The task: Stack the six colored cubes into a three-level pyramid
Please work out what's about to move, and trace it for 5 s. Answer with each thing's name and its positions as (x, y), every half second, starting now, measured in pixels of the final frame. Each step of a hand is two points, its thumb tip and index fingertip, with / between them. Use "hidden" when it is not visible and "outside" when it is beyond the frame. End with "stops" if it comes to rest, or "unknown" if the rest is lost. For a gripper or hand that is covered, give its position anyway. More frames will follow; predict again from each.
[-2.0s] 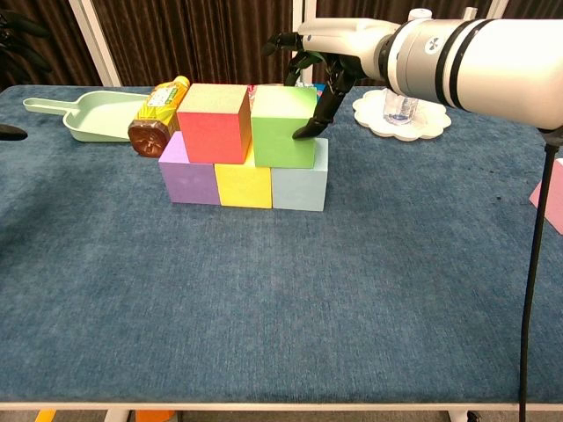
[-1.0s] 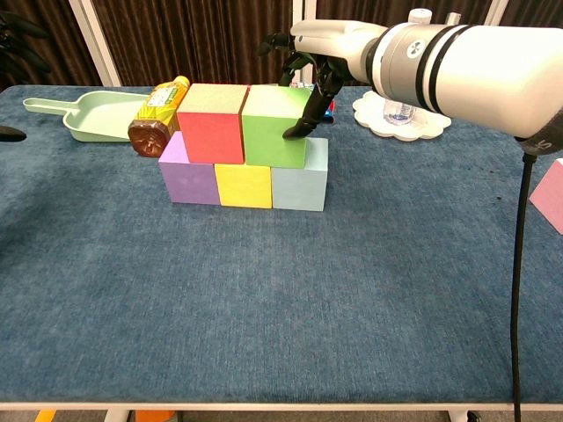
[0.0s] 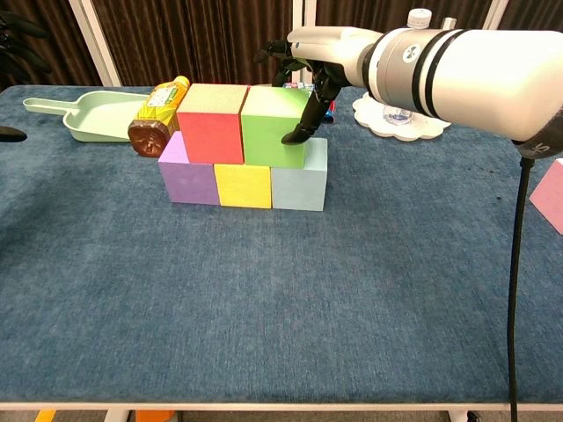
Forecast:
pink cube: (561, 196) (561, 196) (561, 196) (561, 196) (534, 189) (465, 171) (430, 169) (425, 172) (429, 122) (351, 34) (252, 43)
left robot hand: (26, 136)/(48, 35) (7, 128)/(28, 23) (11, 129)/(32, 25) (16, 125)/(37, 21) (15, 120)/(34, 16) outside outside outside outside outside outside
right robot hand: (282, 142)/(255, 61) (368, 92)/(348, 30) outside outside outside (449, 172)/(413, 99) (452, 176)/(412, 104) (444, 182)/(402, 114) (447, 128)/(406, 51) (370, 25)/(343, 0) (255, 40)/(236, 0)

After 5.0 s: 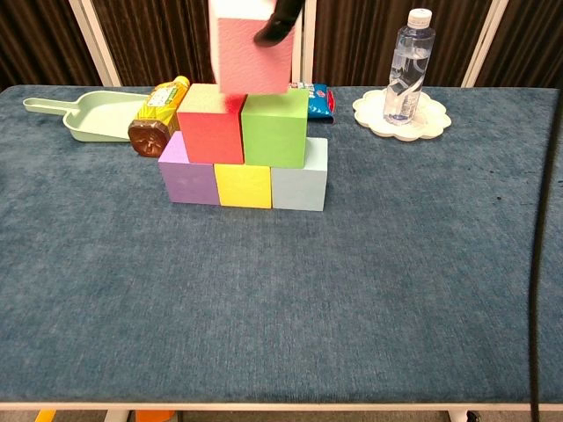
pink cube: (252, 43) (249, 55) (248, 66) (247, 68) (247, 68) (250, 48) (241, 61) (237, 62) (236, 64) stops
right robot hand: (255, 40)/(236, 0) (250, 55)/(238, 0) (253, 69)/(241, 7) (262, 72)/(231, 14) (264, 79)/(240, 16) (265, 63)/(246, 0) (253, 76)/(249, 4) (247, 77)/(244, 8) (247, 79)/(243, 9) (246, 83)/(242, 12) (247, 77)/(242, 6)

